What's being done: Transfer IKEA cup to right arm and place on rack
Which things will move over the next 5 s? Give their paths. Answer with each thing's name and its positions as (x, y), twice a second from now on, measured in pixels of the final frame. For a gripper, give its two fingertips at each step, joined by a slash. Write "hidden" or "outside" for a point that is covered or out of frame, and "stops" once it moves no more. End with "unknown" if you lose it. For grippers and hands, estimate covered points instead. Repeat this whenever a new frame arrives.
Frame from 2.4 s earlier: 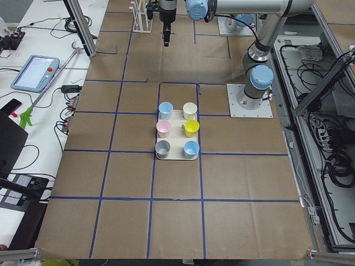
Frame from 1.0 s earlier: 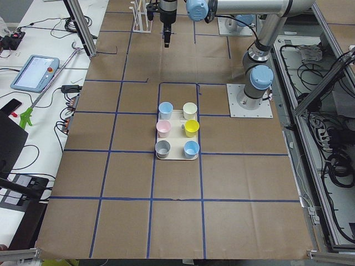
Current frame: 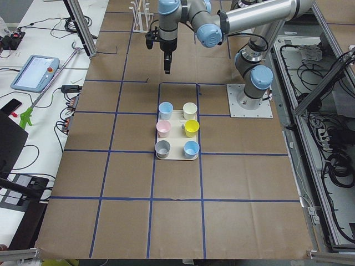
light blue cup: (166, 110) (166, 110) (166, 110) (166, 110) (166, 110) (166, 110) (167, 111) (168, 113) (167, 105) (165, 92) (157, 76)
robot's left gripper: (168, 74)/(169, 62) (174, 90)/(174, 76) (175, 103)/(174, 89) (168, 101)/(169, 87) (166, 107)/(167, 94) (169, 111)/(170, 98) (170, 113)/(170, 102) (169, 110)/(169, 107) (166, 105)/(166, 105) (166, 90)/(166, 89) (163, 72)/(163, 72)
robot's right gripper: outside outside (170, 1)/outside (165, 5)/(167, 3) (161, 9)/(165, 9) (160, 9)/(165, 13) (162, 8)/(168, 16) (161, 10)/(167, 18) (161, 10)/(167, 18) (160, 9)/(166, 18) (157, 12)/(162, 22)

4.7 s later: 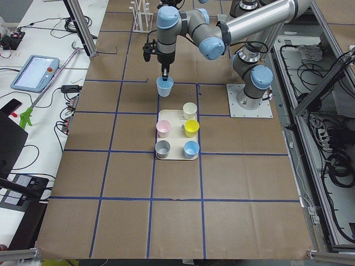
light blue cup: (165, 86) (151, 68) (138, 50) (138, 39) (146, 31) (152, 25) (155, 23) stops
robot's left gripper: (165, 80)/(165, 80) (156, 64)/(156, 63) (140, 44)/(140, 44) (140, 31)/(141, 31) (152, 27)/(152, 26) (159, 23)/(159, 23) stops
robot's right gripper: (158, 10)/(164, 19) (157, 13)/(162, 23) (158, 13)/(163, 23) (160, 12)/(165, 22) (161, 12)/(166, 22) (161, 13)/(166, 23) (159, 11)/(165, 22) (156, 8)/(162, 20) (153, 7)/(160, 20) (153, 13)/(160, 25) (151, 12)/(158, 25)

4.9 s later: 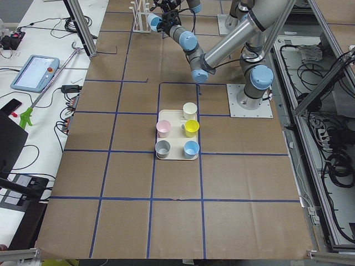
light blue cup: (155, 23) (155, 23) (155, 23) (155, 22) (155, 22) (156, 22) (153, 17) (148, 10) (143, 4) hidden hidden
robot's left gripper: (161, 21)/(161, 21) (160, 21)/(161, 21) (160, 21)/(161, 21) (160, 21)/(161, 21) (160, 21)/(161, 21) (156, 23)/(165, 18) (151, 26)/(164, 20) (144, 36)/(156, 27) (136, 52)/(144, 40) (139, 62)/(143, 50) (152, 65)/(154, 53)
robot's right gripper: (151, 12)/(159, 25) (150, 14)/(157, 27) (148, 16)/(156, 28) (148, 17)/(155, 28) (149, 18)/(154, 28) (149, 18)/(154, 28) (149, 18)/(154, 27) (144, 13)/(149, 22) outside/(141, 7) outside outside

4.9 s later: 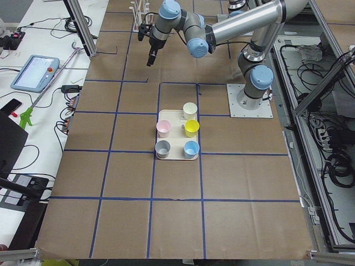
cream cup: (190, 111) (190, 111) (190, 111) (190, 111) (190, 111) (190, 111) (190, 111) (190, 111) (190, 111) (190, 112) (183, 102)
robot's left gripper: (148, 66)/(151, 54) (162, 60)/(163, 48) (168, 51)/(169, 40) (173, 51)/(174, 40) (187, 72)/(188, 60) (199, 92)/(199, 79) (195, 104)/(195, 91) (194, 109)/(193, 97) (193, 112)/(192, 100) (192, 110)/(192, 104) (189, 107)/(189, 107)
robot's right gripper: outside outside outside (128, 3)/outside (129, 4)/outside (129, 2)/outside outside outside stops

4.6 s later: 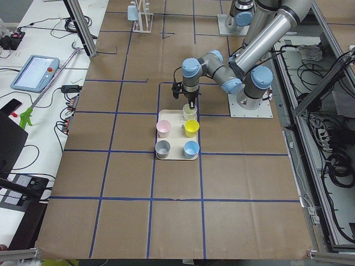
cream cup: (190, 112) (182, 101) (175, 90) (164, 78) (149, 63) (133, 49) (126, 38) (133, 34) (139, 29) (143, 26) (144, 25)
robot's left gripper: (192, 109)/(192, 105) (187, 106)/(187, 106) (176, 89)/(176, 88) (165, 73)/(165, 72) (144, 58)/(144, 57) (131, 40)/(131, 40) (133, 33)/(133, 33) (138, 26)/(139, 25) (147, 27)/(148, 27) (150, 25)/(151, 25) (151, 25)/(151, 25)
robot's right gripper: outside outside outside outside outside outside outside outside/(148, 0) (146, 2)/(150, 12) (146, 6)/(152, 18) (143, 13)/(149, 25)

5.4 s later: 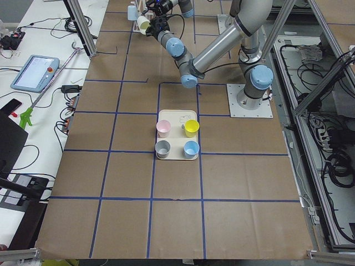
cream cup: (144, 25) (144, 25) (144, 25) (144, 25) (144, 25) (144, 25) (144, 25) (144, 25) (145, 24) (143, 21) (138, 16)
robot's left gripper: (151, 25)/(151, 25) (151, 25)/(151, 25) (151, 25)/(151, 24) (151, 24)/(151, 24) (151, 24)/(151, 24) (151, 24)/(151, 24) (151, 24)/(151, 24) (150, 24)/(152, 24) (147, 26)/(155, 22) (141, 31)/(155, 24) (133, 38)/(146, 29)
robot's right gripper: (143, 15)/(150, 27) (142, 13)/(149, 26) (141, 14)/(148, 27) (140, 19)/(147, 31) (139, 18)/(146, 31) (138, 18)/(145, 30) (139, 20)/(144, 30) (139, 21)/(144, 30) (139, 20)/(144, 30) (139, 20)/(143, 29) (133, 11)/(137, 19)

